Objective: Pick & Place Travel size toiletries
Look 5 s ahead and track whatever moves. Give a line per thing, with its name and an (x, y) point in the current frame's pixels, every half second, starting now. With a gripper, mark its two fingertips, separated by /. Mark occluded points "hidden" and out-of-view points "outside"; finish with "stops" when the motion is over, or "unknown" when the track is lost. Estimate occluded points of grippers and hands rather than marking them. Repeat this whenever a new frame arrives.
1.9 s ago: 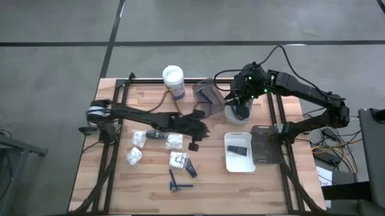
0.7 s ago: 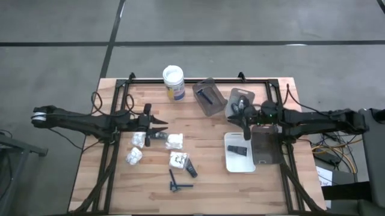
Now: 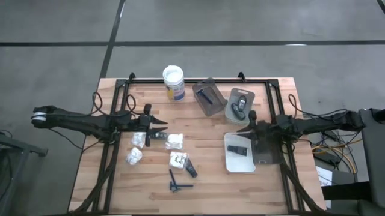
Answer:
dark deodorant bottle: (156, 135) (156, 135) (156, 135) (157, 135) (158, 136) (158, 136) (158, 136) (159, 135) (167, 130) (176, 125) (182, 122)
bag of cotton balls: (174, 142) (174, 142) (174, 142) (174, 142) (174, 142) (174, 142) (174, 142) (175, 141) (180, 141) stops
robot's left gripper: (167, 123)/(167, 127) (167, 124)/(167, 128) (164, 128)/(164, 132) (161, 128)/(161, 134) (160, 129)/(161, 139) (159, 130)/(160, 141) (158, 132)/(158, 143) (158, 133)/(159, 140) (167, 127)/(168, 134) (176, 120)/(178, 128) (181, 117)/(183, 126)

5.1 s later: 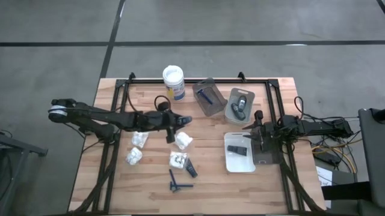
dark deodorant bottle: (183, 121) (190, 119) (200, 117) (203, 115) (202, 112) stops
robot's left gripper: (182, 116)/(184, 125) (192, 113)/(194, 123) (203, 111)/(204, 121) (205, 109)/(206, 118) (204, 106)/(206, 115) (202, 106)/(204, 114) (199, 105)/(200, 113) (201, 106)/(202, 114) stops
robot's right gripper: (243, 136)/(242, 130) (243, 136)/(242, 129) (243, 136)/(242, 129) (241, 129)/(241, 124) (237, 126)/(238, 121) (226, 123)/(229, 117) (213, 119)/(217, 111) (205, 118)/(208, 109) (200, 115)/(203, 107) stops

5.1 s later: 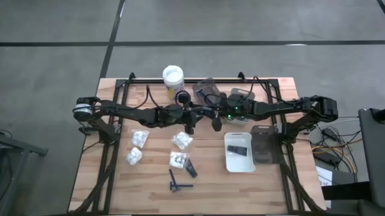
dark deodorant bottle: (202, 110) (208, 106) (224, 101) (237, 100) (242, 103) (244, 105) stops
robot's left gripper: (201, 105)/(202, 115) (196, 103)/(198, 114) (195, 103)/(197, 114) (195, 103)/(197, 114) (195, 103)/(197, 114) (195, 103)/(197, 114) (195, 103)/(197, 114) (194, 106)/(196, 117) (195, 116)/(196, 127) (193, 125)/(193, 136) (183, 130)/(184, 140)
robot's right gripper: (202, 113)/(204, 109) (209, 108)/(211, 104) (224, 103)/(226, 100) (238, 100)/(242, 97) (238, 104)/(242, 101) (236, 106)/(241, 102) (234, 106)/(242, 101) (230, 109)/(238, 103) (226, 111)/(233, 105) (222, 118)/(226, 112) (219, 128)/(222, 121)

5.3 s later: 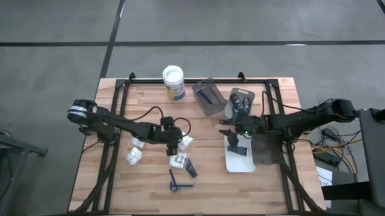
bag of cotton balls: (182, 140) (182, 140) (180, 139) (190, 137) (200, 133) (206, 130) (208, 129) (208, 128) (209, 128) (213, 134) (223, 133)
robot's left gripper: (179, 131)/(180, 141) (180, 133)/(182, 140) (178, 135)/(180, 138) (188, 135)/(188, 135) (199, 132)/(199, 132) (204, 128)/(204, 128) (205, 127)/(205, 127) (205, 127)/(205, 127) (203, 125)/(203, 132) (192, 127)/(193, 134) (186, 131)/(187, 139)
robot's right gripper: (219, 131)/(223, 123) (218, 133)/(222, 124) (217, 131)/(220, 123) (215, 129)/(217, 122) (214, 129)/(217, 122) (214, 132)/(216, 123) (214, 132)/(215, 126) (215, 129)/(215, 129) (215, 130)/(215, 130) (219, 135)/(219, 135) (229, 135)/(229, 135)

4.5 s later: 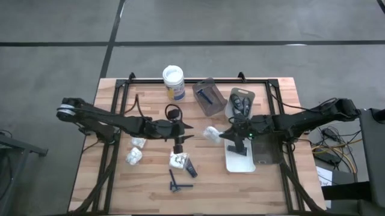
bag of cotton balls: (213, 134) (223, 133) (235, 147) (249, 155) (265, 158) (269, 155) (268, 148) (267, 145) (268, 145) (271, 150) (272, 151)
robot's left gripper: (192, 127)/(193, 134) (186, 131)/(187, 139) (184, 136)/(185, 143) (184, 136)/(185, 143) (184, 136)/(185, 143) (184, 136)/(185, 143) (184, 138)/(185, 145) (184, 139)/(185, 146) (184, 141)/(184, 147) (184, 145)/(184, 152) (181, 150)/(180, 157)
robot's right gripper: (219, 135)/(219, 135) (229, 135)/(229, 135) (242, 145)/(242, 145) (255, 161)/(255, 161) (273, 156)/(274, 156) (274, 151)/(274, 150) (271, 145)/(271, 145) (268, 143)/(269, 143) (267, 144)/(268, 143) (264, 144)/(268, 140) (254, 145)/(257, 139)

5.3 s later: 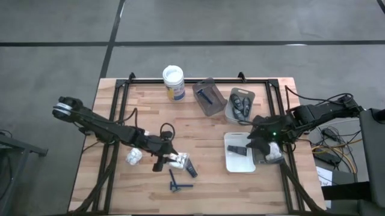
bag of cotton swabs: (179, 160) (179, 160) (184, 157) (189, 154) (193, 152) (195, 151) (198, 151) (199, 150) (200, 149) (201, 150) (204, 151)
robot's left gripper: (178, 154)/(176, 161) (177, 157)/(176, 163) (178, 157)/(178, 162) (182, 158)/(182, 159) (194, 150)/(194, 150) (196, 147)/(196, 147) (198, 150)/(198, 150) (200, 149)/(200, 149) (201, 149)/(201, 149) (201, 148)/(201, 150) (200, 146)/(200, 154)
robot's right gripper: (246, 147)/(248, 139) (239, 149)/(235, 137) (235, 152)/(231, 139) (231, 153)/(226, 139) (219, 158)/(214, 143) (210, 160)/(206, 146) (205, 159)/(202, 148) (205, 153)/(205, 151) (205, 151)/(205, 151) (206, 152)/(206, 152) (208, 151)/(208, 151)

